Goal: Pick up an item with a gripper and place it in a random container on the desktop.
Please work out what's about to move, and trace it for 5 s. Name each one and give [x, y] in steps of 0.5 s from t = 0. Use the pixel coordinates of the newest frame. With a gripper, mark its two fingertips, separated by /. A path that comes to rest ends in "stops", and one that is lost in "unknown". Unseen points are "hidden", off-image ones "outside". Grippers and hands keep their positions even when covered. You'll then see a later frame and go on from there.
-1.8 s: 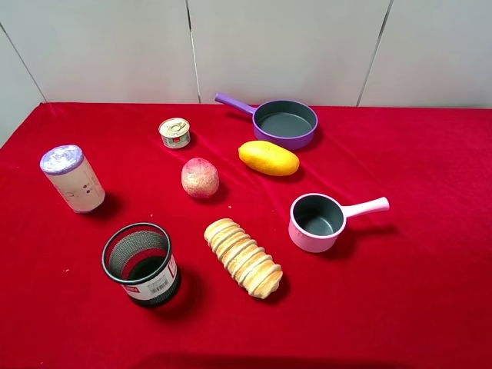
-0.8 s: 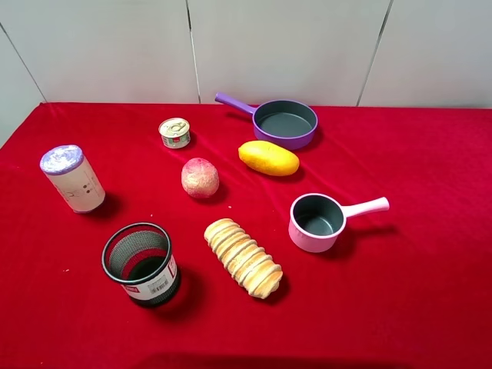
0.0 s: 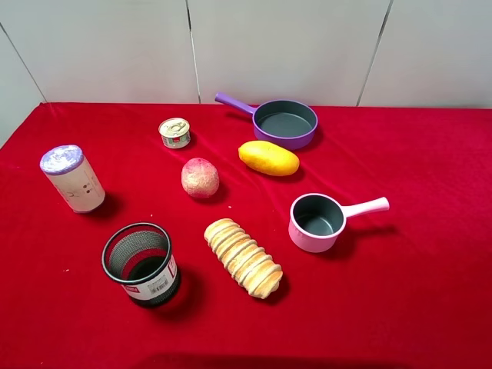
black robot gripper: outside outside outside outside [54, 158]/[52, 166] [121, 156]/[121, 162] [165, 156]/[174, 168] [196, 157]/[216, 178] [187, 164]/[218, 192] [185, 175]/[218, 203] [187, 176]/[216, 203]

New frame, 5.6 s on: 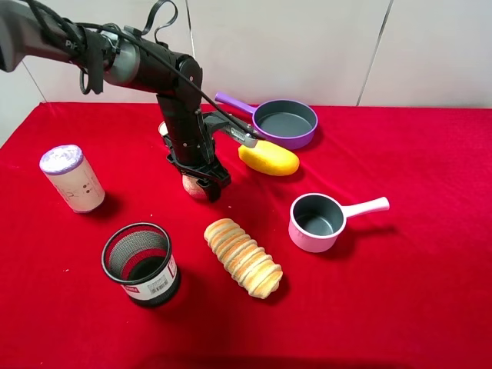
pink peach: [201, 179] [204, 161] [206, 139] [229, 137] [268, 155] [288, 172] [300, 187] [312, 203] [315, 211] [314, 216] [314, 216]
black robot gripper: [190, 177]/[213, 201] [192, 159]/[217, 184] [194, 138]/[220, 164] [218, 138]/[244, 163] [256, 154]/[282, 181] [275, 170]/[301, 199] [287, 184]/[313, 214] [299, 198]/[325, 229] [302, 195]/[333, 234] [301, 186]/[339, 234] [301, 175]/[341, 224]

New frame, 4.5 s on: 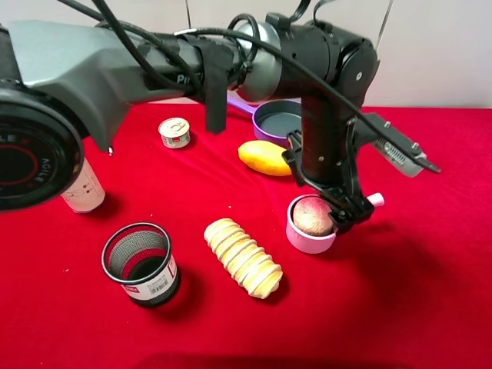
black robot gripper: [301, 185]/[339, 234] [302, 174]/[341, 224] [308, 153]/[358, 202] [296, 142]/[351, 195] [245, 142]/[296, 201] [178, 140]/[221, 202] outside outside outside outside outside

